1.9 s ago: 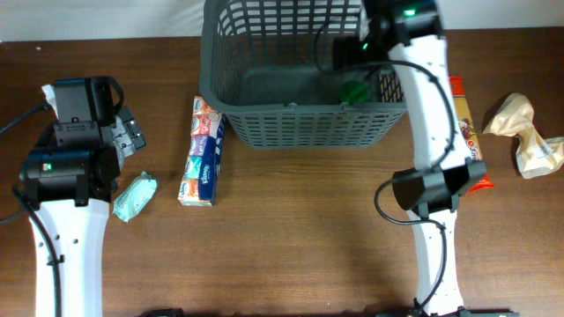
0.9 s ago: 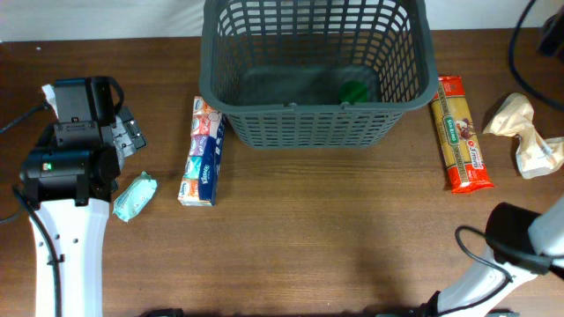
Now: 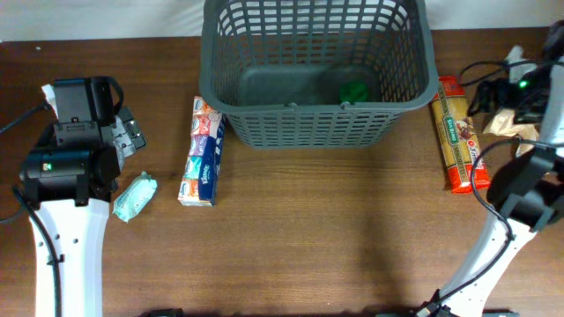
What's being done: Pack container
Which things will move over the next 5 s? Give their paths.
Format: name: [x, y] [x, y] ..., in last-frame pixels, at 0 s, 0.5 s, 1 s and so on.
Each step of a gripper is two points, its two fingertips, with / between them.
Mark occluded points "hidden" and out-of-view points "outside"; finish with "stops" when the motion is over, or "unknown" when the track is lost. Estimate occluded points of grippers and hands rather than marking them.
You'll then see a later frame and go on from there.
red and yellow spaghetti pack: [461, 134] [461, 134] [460, 131] [459, 129] [457, 126] [427, 86] [398, 45] [372, 19] [361, 51] [351, 70] [352, 70]
robot's right gripper: [469, 113]/[508, 120] [441, 115]/[481, 116] [445, 124]/[484, 127] [434, 152]/[471, 154] [455, 146]/[458, 146] [551, 56]/[554, 57] outside [363, 26]/[366, 26] [356, 73]/[368, 72] [347, 71]/[381, 67] outside

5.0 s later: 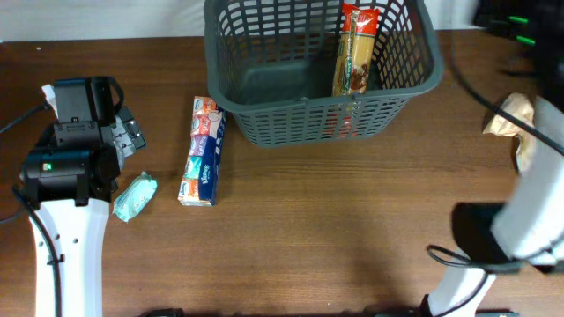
crumpled beige pouch: [526, 136] [526, 136] [526, 136] [526, 136] [526, 136] [526, 136] [526, 136] [525, 136] [520, 137] [511, 147] [541, 77]
robot's right gripper: outside outside outside [562, 107]/[542, 145] [551, 131]/[531, 162] [559, 127]/[538, 158] [556, 122]/[535, 154] [532, 129]/[515, 159] [523, 139]/[508, 168] [511, 154]/[510, 155] [561, 65]/[561, 66]

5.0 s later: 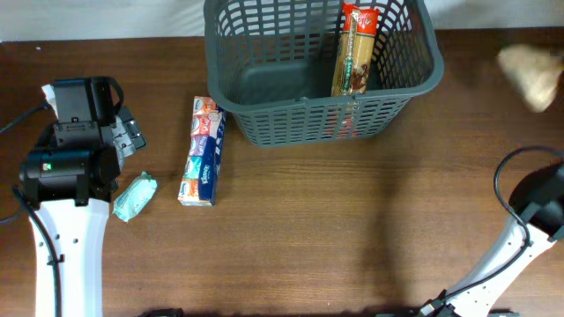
crumpled beige pouch: [541, 77] hidden [389, 21] [384, 60] [375, 80] stops
robot's left gripper: [65, 153]/[120, 130] [65, 153]/[120, 130] [65, 153]/[120, 130] [65, 153]/[120, 130] [65, 153]/[120, 130] [65, 153]/[120, 130] [65, 152]/[120, 129] [102, 146]/[154, 126] [133, 147]/[181, 133] [162, 146]/[204, 140] [186, 141]/[227, 141]
robot's right gripper: [561, 65]/[561, 66] outside outside [381, 38]/[383, 38] [363, 41]/[399, 40] outside outside outside [556, 97]/outside stops

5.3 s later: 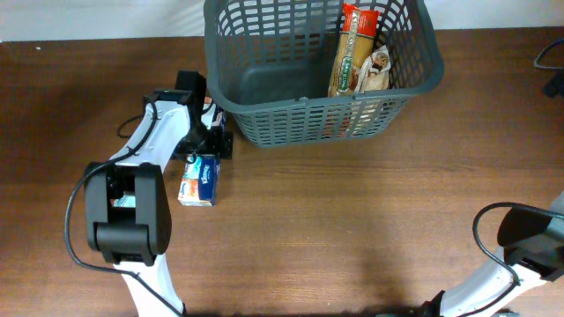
colourful Kleenex tissue multipack: [202, 151] [202, 150] [184, 140] [131, 84] [216, 21] [237, 46] [258, 71] [266, 80] stops
robot's left gripper: [191, 156]/[229, 156] [200, 161]/[221, 161] [192, 160]/[198, 159] [107, 80]/[115, 76] outside outside [256, 30]/[279, 29] [243, 31]/[290, 31] [168, 32]/[231, 29] [101, 76]/[163, 57] [88, 196]/[127, 158]

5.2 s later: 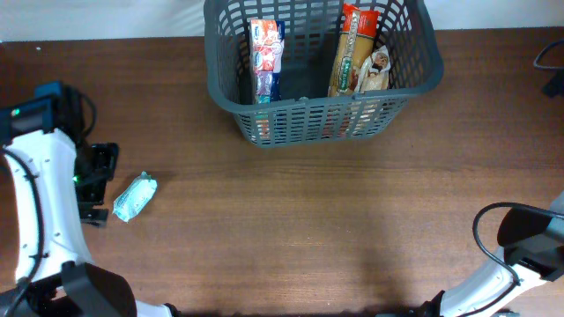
small teal packet: [135, 196] [135, 196] [135, 196] [135, 196] [135, 196] [135, 196] [135, 196] [134, 194] [134, 192] [102, 86] [78, 7]
robot's left gripper: [103, 223]/[114, 177] [142, 210]/[121, 176] [142, 220]/[114, 193] [134, 211]/[105, 184] [147, 210]/[122, 184] [140, 214]/[115, 188] [147, 212]/[124, 187] [149, 211]/[126, 186] [140, 198]/[139, 197] [106, 144]/[106, 142] outside

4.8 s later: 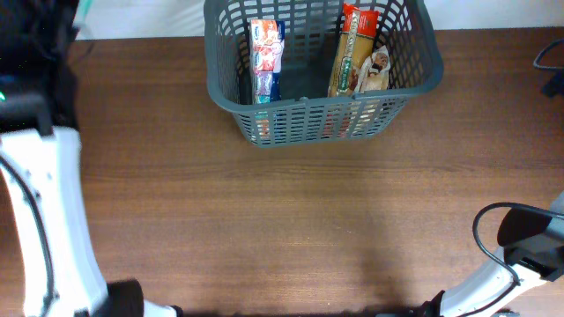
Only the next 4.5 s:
small teal packet: [78, 7] hidden hidden [296, 73] [304, 85] stops
robot's left gripper: outside outside [314, 13]/[318, 12] [285, 29]/[329, 21] [235, 10]/[286, 6] [145, 86]/[210, 84] [70, 206]/[146, 201] [32, 299]/[109, 298] [91, 226]/[163, 238] [120, 216]/[184, 227]

